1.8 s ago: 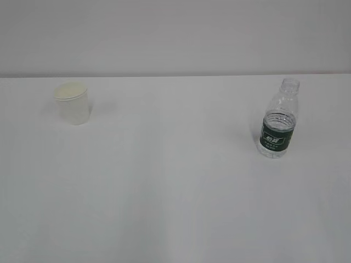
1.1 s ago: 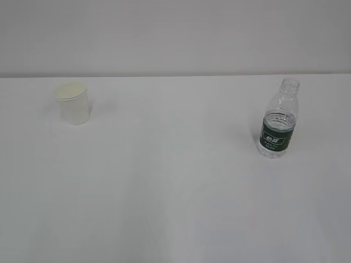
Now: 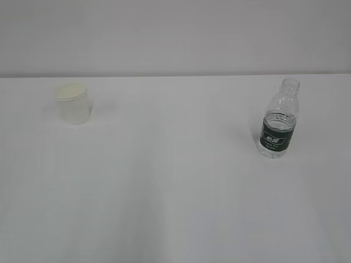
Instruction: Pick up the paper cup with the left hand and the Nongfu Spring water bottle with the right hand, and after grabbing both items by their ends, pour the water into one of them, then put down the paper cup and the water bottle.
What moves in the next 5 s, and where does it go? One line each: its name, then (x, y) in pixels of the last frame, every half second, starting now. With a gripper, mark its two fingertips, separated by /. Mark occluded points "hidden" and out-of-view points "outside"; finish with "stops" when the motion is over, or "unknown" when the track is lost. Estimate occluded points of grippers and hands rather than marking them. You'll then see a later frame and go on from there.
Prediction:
robot's left gripper: outside outside outside outside/(5, 71) (0, 90)/(24, 91) (32, 115)/(54, 116) (42, 129)/(63, 131) stops
robot's right gripper: outside outside outside outside (339, 119)/outside (295, 159)/(322, 157) (278, 150)/(306, 147) (271, 144)/(304, 142) (263, 140)/(294, 138) (261, 130)/(290, 129) (259, 127)/(288, 126)

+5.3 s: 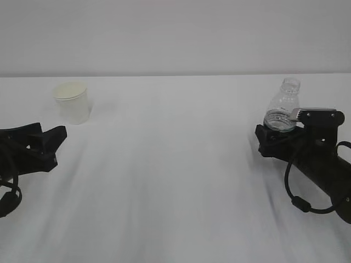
clear water bottle with green label: (280, 120) (280, 120) (282, 119) (284, 119) (280, 119) (278, 123) (297, 122) (313, 134) stops
robot's left gripper: (43, 129)/(63, 131) (43, 129)/(63, 131) (43, 129)/(63, 131) (43, 129)/(63, 131) (43, 129)/(63, 131) (44, 131)/(64, 133) (46, 134)/(66, 136) (56, 135)/(71, 139) (44, 124)/(75, 124) (62, 127)/(92, 129) (58, 124)/(86, 124)
robot's right gripper: (258, 131)/(286, 130) (259, 128)/(286, 128) (260, 128)/(284, 128) (262, 128)/(282, 128) (260, 130)/(279, 128) (259, 134)/(278, 130) (275, 135)/(295, 130) (287, 149)/(310, 142) stops

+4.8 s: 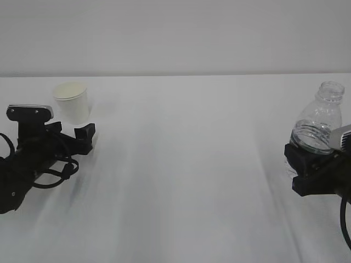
robot's left gripper: (62, 126)/(91, 127) (59, 114)/(87, 114) (65, 110)/(92, 111) (61, 102)/(88, 103) (65, 108)/(92, 110) (63, 100)/(90, 101) (65, 98)/(92, 100) (66, 98)/(92, 100) (68, 98)/(93, 100) (66, 97)/(91, 99) (69, 96)/(89, 97)

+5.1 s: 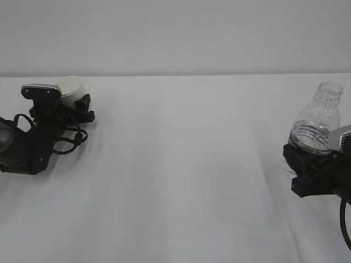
white paper cup: (71, 97) (75, 100) (97, 114) (134, 136) (171, 158) (199, 150) (212, 147) (218, 153) (223, 161) (229, 169) (237, 176)
clear water bottle with green label: (311, 135) (311, 135) (311, 135) (310, 135) (310, 135) (309, 137) (322, 142) (332, 133) (341, 120) (349, 113) (350, 114)
robot's left gripper: (69, 96)/(88, 97) (76, 96)/(93, 99) (76, 100)/(93, 104) (121, 117)/(134, 125) (179, 156)/(188, 170) (208, 144)/(218, 158) (220, 140)/(230, 154) (233, 157)/(243, 173) (233, 158)/(243, 174) (237, 166)/(246, 184) (250, 175)/(258, 195)
robot's right gripper: (286, 150)/(308, 142) (286, 150)/(308, 142) (286, 150)/(308, 142) (286, 150)/(308, 142) (285, 150)/(306, 143) (284, 151)/(305, 143) (292, 159)/(314, 151) (303, 137)/(327, 130) (314, 127)/(339, 121) (336, 122)/outside (339, 136)/outside

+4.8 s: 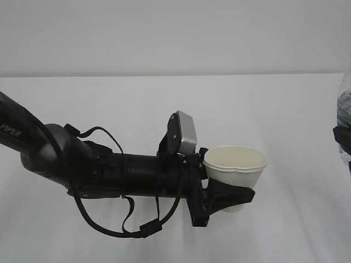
white paper cup: (234, 176) (245, 176) (256, 176) (272, 172) (287, 166) (285, 169) (285, 171) (287, 172) (289, 173) stops
clear water bottle with green label: (350, 116) (349, 110) (349, 104) (349, 106) (349, 111) (349, 115) (349, 118) (349, 120) (349, 122) (349, 124) (349, 125)
robot's left gripper: (243, 174)/(252, 194) (263, 174)/(272, 196) (268, 173)/(276, 195) (273, 160)/(282, 181) (295, 163)/(306, 186) (293, 166)/(304, 189) (295, 167)/(306, 189) (296, 167)/(307, 189) (298, 168)/(309, 192) (300, 170)/(311, 193) (300, 171)/(311, 195)
robot's right gripper: (338, 132)/outside (345, 140)/outside outside outside outside outside outside outside outside outside outside

